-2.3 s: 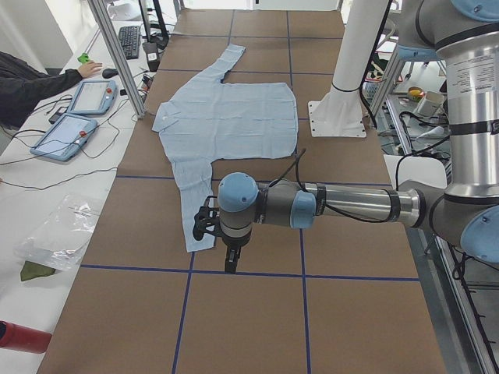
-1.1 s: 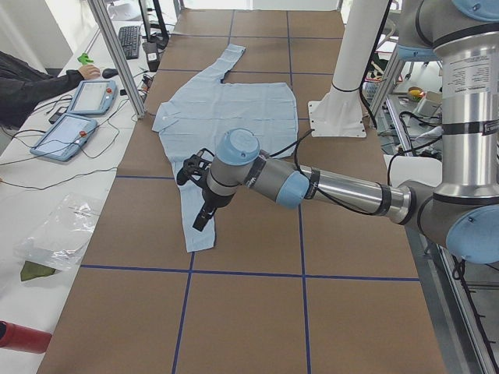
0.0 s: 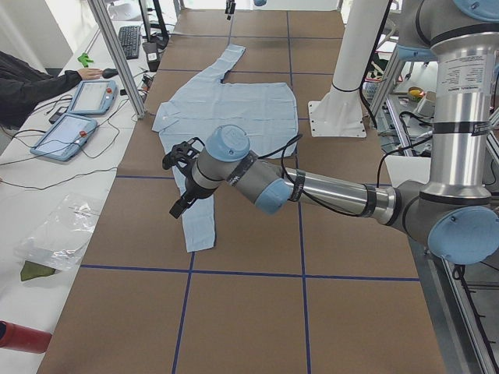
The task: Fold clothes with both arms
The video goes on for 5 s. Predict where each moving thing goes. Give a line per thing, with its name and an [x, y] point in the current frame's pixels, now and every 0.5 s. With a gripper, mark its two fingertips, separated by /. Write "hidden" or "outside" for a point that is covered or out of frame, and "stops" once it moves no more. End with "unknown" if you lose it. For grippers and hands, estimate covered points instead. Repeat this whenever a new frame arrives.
robot's right gripper: [229, 19]/[227, 13] [229, 36]/[228, 30] [231, 43]/[230, 37] [232, 45]/[231, 40] [231, 47]/[230, 42] [231, 47]/[230, 44] [230, 45]/[230, 45] [221, 42]/[221, 42] [207, 46]/[207, 46] [200, 67]/[200, 67] [194, 85]/[194, 85]

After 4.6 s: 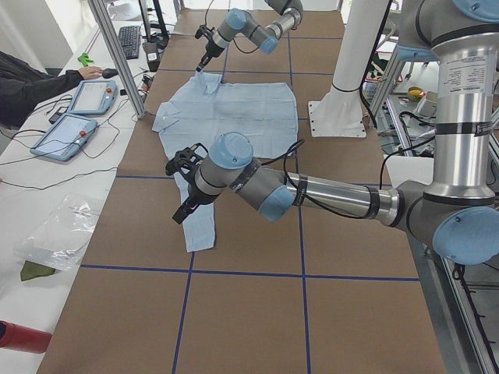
robot's left gripper: [179, 219]/[199, 199] [180, 219]/[199, 199] [179, 219]/[199, 199] [179, 219]/[199, 200] [179, 220]/[199, 201] [179, 221]/[199, 201] [176, 219]/[197, 200] [178, 225]/[198, 206] [184, 226]/[197, 205] [194, 227]/[203, 205] [202, 240]/[207, 220]
robot's right gripper: [198, 70]/[198, 70] [195, 91]/[195, 91] [207, 106]/[207, 106] [209, 107]/[209, 107] [200, 111]/[200, 111] [187, 112]/[194, 106] [178, 98]/[187, 90] [180, 59]/[184, 49] [190, 25]/[189, 17] [208, 4]/outside [214, 2]/outside

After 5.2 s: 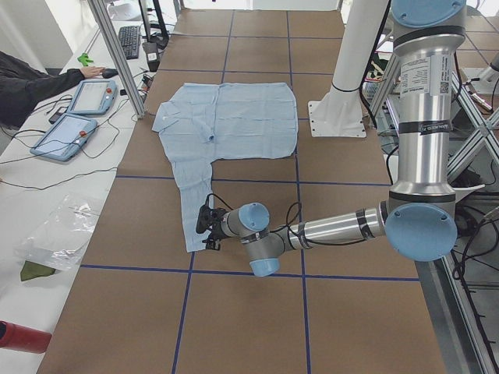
light blue shirt: [221, 136] [221, 136] [221, 136] [221, 136] [221, 136] [221, 135] [222, 133] [222, 131] [223, 129] [225, 124] [226, 121]
robot's left gripper: [205, 241]/[208, 224] [207, 243]/[209, 228] [208, 245]/[210, 232] [210, 247]/[212, 234] [212, 247]/[214, 234] [213, 241]/[214, 238] [215, 229]/[215, 229] [200, 186]/[200, 186] [183, 147]/[183, 147] [193, 100]/[193, 100] [207, 76]/[207, 76]

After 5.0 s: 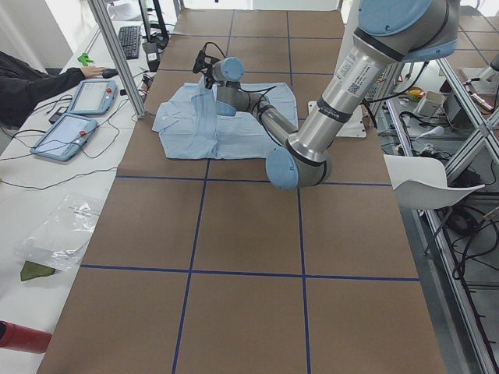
robot's left gripper: [207, 75]/[207, 75] [209, 79]/[209, 79] [219, 88]/[219, 88] [229, 87]/[233, 80] [228, 94]/[235, 80] [234, 105]/[243, 91] [248, 124]/[256, 108] [269, 143]/[271, 126] [286, 156]/[285, 140] [287, 158]/[287, 151] [287, 158]/[287, 152]
robot's right gripper: [217, 2]/outside [217, 2]/outside [217, 2]/outside [217, 2]/outside [218, 4]/outside [232, 22]/[233, 16] [253, 40]/[253, 35] [264, 56]/[266, 49] [268, 60]/[269, 53] stops

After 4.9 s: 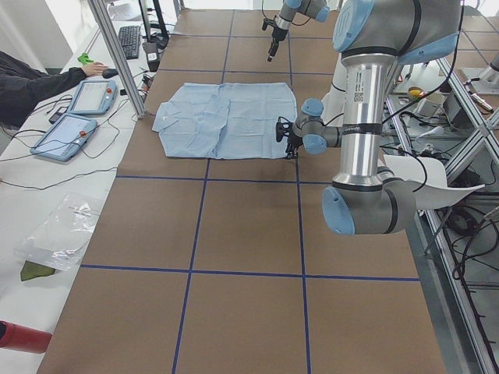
robot's left gripper: [287, 159]/[287, 152] [288, 156]/[288, 151] [289, 155]/[289, 151] [289, 150]/[289, 150] [289, 147]/[289, 147] stops
robot's right gripper: [269, 61]/[270, 54] [269, 61]/[270, 54] [269, 62]/[270, 54] [269, 63]/[270, 57] [272, 69]/[274, 63] [275, 77]/[276, 73] [277, 83]/[278, 79] [279, 84]/[280, 80] stops

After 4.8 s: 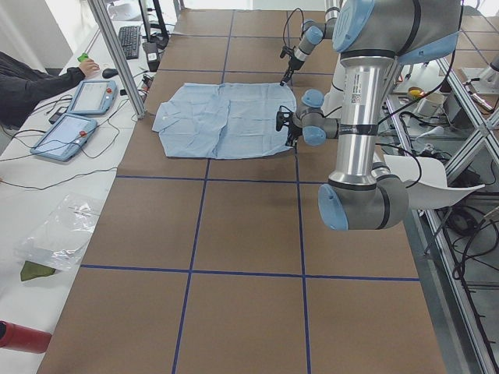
light blue shirt: [226, 121] [230, 116] [233, 111] [238, 110] [243, 113] [237, 115] [231, 115] [225, 116] stops
robot's left gripper: [287, 145]/[287, 145] [286, 144]/[286, 144] [290, 125]/[290, 125] [308, 98]/[308, 97] [282, 100]/[282, 100] [237, 97]/[237, 97] [208, 113]/[208, 113] [195, 130]/[195, 130] [195, 141]/[195, 141] [195, 142]/[195, 141] [199, 145]/[205, 134]
robot's right gripper: [281, 85]/[282, 83] [282, 84]/[282, 84] [288, 66]/[288, 66] [297, 46]/[297, 46] [283, 47]/[283, 47] [253, 45]/[253, 45] [225, 57]/[225, 57] [214, 66]/[214, 66] [211, 69]/[211, 69] [209, 71]/[209, 70] [205, 71]/[209, 64]

